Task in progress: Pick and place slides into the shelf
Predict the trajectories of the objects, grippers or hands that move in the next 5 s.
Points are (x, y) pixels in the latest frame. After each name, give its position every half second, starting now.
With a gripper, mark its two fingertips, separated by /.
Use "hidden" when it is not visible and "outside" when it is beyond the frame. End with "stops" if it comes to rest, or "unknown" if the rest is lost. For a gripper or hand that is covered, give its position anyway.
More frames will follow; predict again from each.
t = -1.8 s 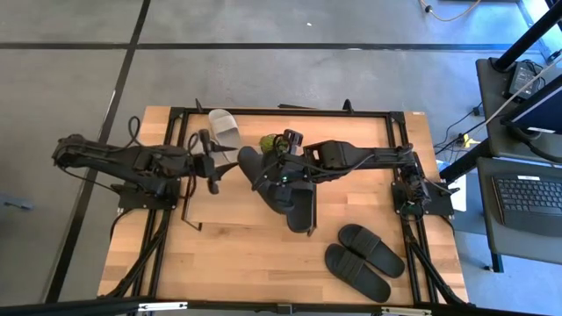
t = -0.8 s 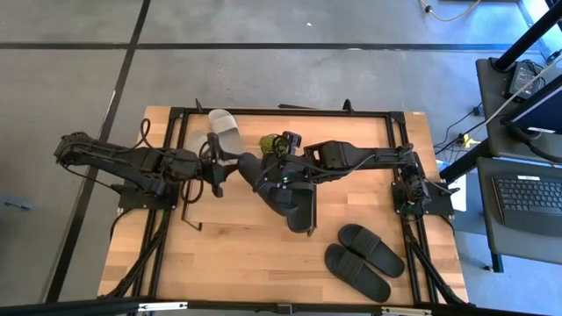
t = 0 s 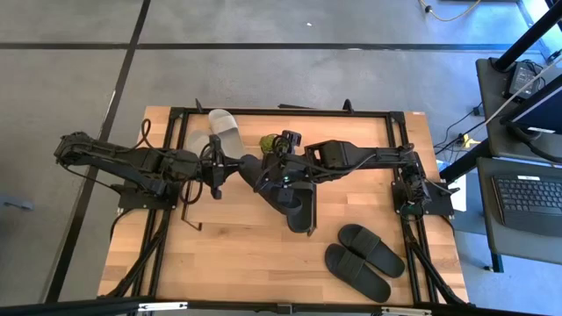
black slide sandal: (269, 185) (267, 180) (264, 189) (259, 189) (258, 174) (255, 163) stops
robot's left gripper: (245, 163)/(245, 165) (244, 162)/(244, 164) (242, 168)/(242, 170) (243, 161)/(243, 163) (241, 142)/(241, 144) (242, 134)/(242, 136) (244, 129)/(244, 130) (248, 134)/(248, 135) stops
robot's right gripper: (268, 168)/(270, 158) (273, 171)/(277, 148) (285, 198)/(289, 174) (296, 215)/(300, 191) (297, 214)/(302, 191) (297, 210)/(303, 188) (295, 199)/(301, 178) (292, 199)/(299, 177) (274, 203)/(276, 182) (266, 204)/(267, 188) (267, 192)/(267, 187)

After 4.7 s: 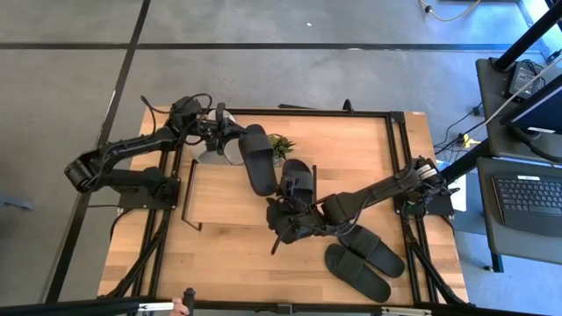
black slide sandal: (258, 160) (258, 159) (257, 158) (260, 161) (263, 165) (268, 176) (270, 184) (270, 192) stops
robot's left gripper: (248, 132)/(248, 134) (248, 131)/(248, 133) (248, 127)/(248, 132) (239, 103)/(243, 118) (226, 102)/(232, 117) (224, 109)/(230, 124) (225, 110)/(230, 125) (225, 110)/(230, 125) (225, 110)/(230, 125) (225, 111)/(230, 125) (225, 118)/(230, 132)
robot's right gripper: (267, 198)/(268, 186) (267, 191)/(267, 188) (265, 191)/(265, 188) (266, 186)/(267, 183) (268, 194)/(268, 190) (271, 203)/(272, 200) (272, 217)/(273, 214) (272, 226)/(273, 220) (271, 235)/(272, 225) (275, 191)/(277, 181) (270, 139)/(272, 130)

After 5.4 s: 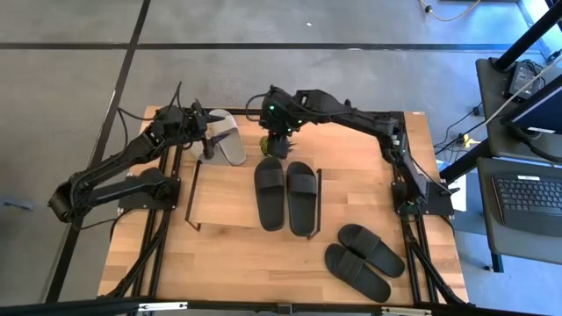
black slide sandal: (270, 194) (270, 194) (269, 195) (268, 198) (268, 199) (270, 202) (272, 204) (272, 204) (272, 204) (275, 203) (277, 203)
robot's right gripper: (267, 142)/(269, 135) (255, 155)/(257, 148) (263, 161)/(264, 154) (260, 170)/(260, 162) (247, 185)/(246, 176) (254, 191)/(254, 183) (257, 194)/(256, 186) (246, 196)/(245, 188) (255, 200)/(254, 191) (262, 200)/(262, 191) (266, 196)/(265, 187)

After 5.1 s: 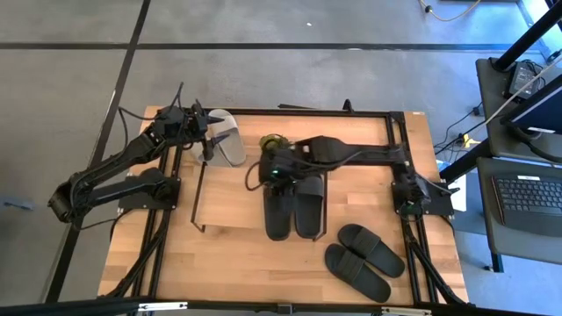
robot's right gripper: (270, 193)/(270, 184) (299, 197)/(301, 187) (321, 240)/(325, 230) (352, 253)/(360, 249) (365, 250)/(374, 247) (377, 250)/(383, 243) (378, 252)/(382, 244) (379, 248)/(379, 241) (373, 243)/(373, 239) (380, 239)/(380, 239) (376, 251)/(376, 251)

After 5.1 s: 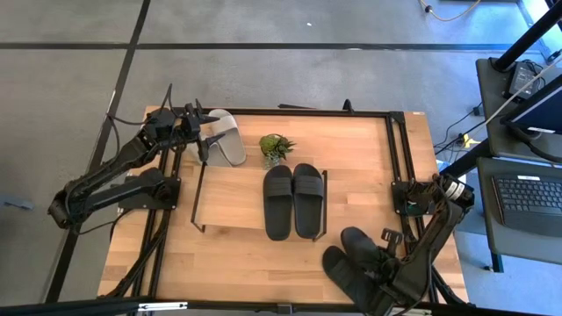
black slide sandal: (371, 259) (366, 279) (333, 265) (288, 197) (275, 150) (272, 132) (271, 127) (267, 132) (262, 140) (258, 146) (258, 146)
robot's left gripper: (220, 119)/(225, 134) (220, 119)/(225, 134) (220, 119)/(225, 134) (220, 119)/(225, 133) (219, 115)/(222, 132) (222, 122)/(226, 139) (242, 139)/(245, 154) (256, 156)/(257, 167) (266, 158)/(266, 167) (266, 154)/(267, 163) (264, 154)/(264, 161)
robot's right gripper: (377, 253)/(377, 253) (373, 271)/(373, 271) (340, 252)/(340, 252) (291, 182)/(291, 182) (280, 129)/(280, 129) (278, 117)/(278, 117) (278, 114)/(278, 114) (275, 119)/(275, 119) (271, 126)/(271, 126) (265, 134)/(265, 134) (265, 135)/(265, 135)

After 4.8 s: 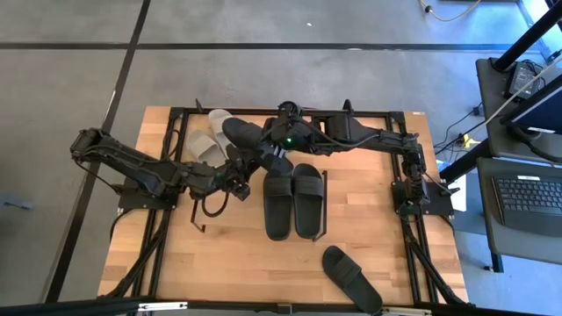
black slide sandal: (257, 146) (259, 147) (250, 151) (241, 156) (232, 163) (229, 168) (229, 171) (229, 173) (229, 174) (232, 176) (239, 176)
robot's left gripper: (264, 151)/(264, 160) (263, 156)/(263, 160) (259, 158)/(260, 161) (243, 165)/(243, 169) (230, 169)/(230, 173) (224, 176)/(225, 179) (224, 177)/(225, 180) (224, 180)/(225, 183) (224, 180)/(225, 183) (224, 179)/(226, 185) (217, 146)/(224, 159)
robot's right gripper: (265, 135)/(265, 135) (264, 135)/(264, 135) (264, 140)/(265, 136) (268, 142)/(273, 124) (276, 169)/(281, 150) (267, 200)/(270, 179) (250, 214)/(250, 200) (236, 213)/(236, 202) (232, 208)/(232, 200) (235, 209)/(235, 206) (239, 212)/(239, 209)

